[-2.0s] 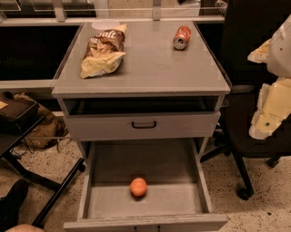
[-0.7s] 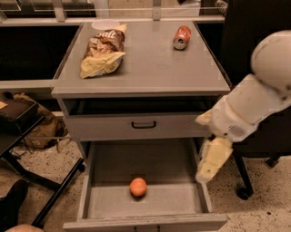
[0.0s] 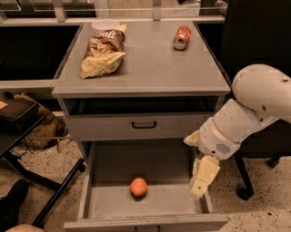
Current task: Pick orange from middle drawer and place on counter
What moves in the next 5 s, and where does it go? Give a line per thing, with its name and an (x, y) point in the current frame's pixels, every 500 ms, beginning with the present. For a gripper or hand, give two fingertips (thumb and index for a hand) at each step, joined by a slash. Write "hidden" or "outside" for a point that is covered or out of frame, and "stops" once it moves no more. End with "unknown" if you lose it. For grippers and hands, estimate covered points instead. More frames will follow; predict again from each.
robot gripper: (184, 141)/(194, 196) (178, 145)/(186, 199) (163, 155)/(165, 205) (154, 157)/(154, 202) (153, 158)/(153, 203) (151, 156)/(144, 199) (150, 155)/(141, 198) (149, 155)/(140, 199) (150, 154)/(137, 198) (150, 157)/(136, 200) (147, 162)/(134, 203)

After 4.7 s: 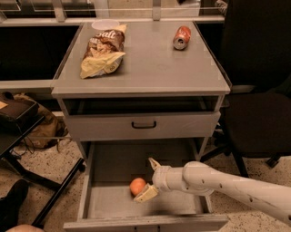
orange: (138, 187) (138, 187) (138, 187) (138, 187) (138, 187) (138, 188) (136, 189) (136, 181) (135, 173) (133, 164) (130, 149)
robot gripper: (150, 159)/(135, 200) (146, 163)/(133, 204) (145, 166)/(132, 207) (144, 168)/(131, 208) (144, 170)/(130, 209) (139, 174)/(129, 203) (136, 179)/(129, 198) (135, 170)/(128, 189) (134, 161)/(127, 181) (132, 151)/(125, 172) (129, 135)/(121, 158)

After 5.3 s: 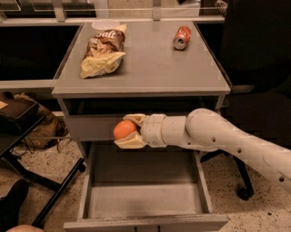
orange: (126, 132) (122, 120) (118, 94) (117, 67) (120, 53) (124, 60) (128, 68) (132, 67) stops
black VR controller: hidden hidden hidden hidden (8, 179) (11, 187) (15, 196) (17, 211) (16, 224) (16, 227) (15, 230)
robot gripper: (124, 117)/(115, 142) (121, 105)/(112, 131) (117, 78)/(108, 105) (115, 50)/(105, 80) (120, 37)/(106, 68) (125, 46)/(111, 73) (130, 54)/(116, 77) (136, 53)/(121, 77) stops
human hand: outside outside outside outside (8, 174)/(23, 188) (12, 183)/(27, 197) (17, 192)/(31, 206) (17, 205)/(32, 220) (13, 220)/(30, 230) outside outside

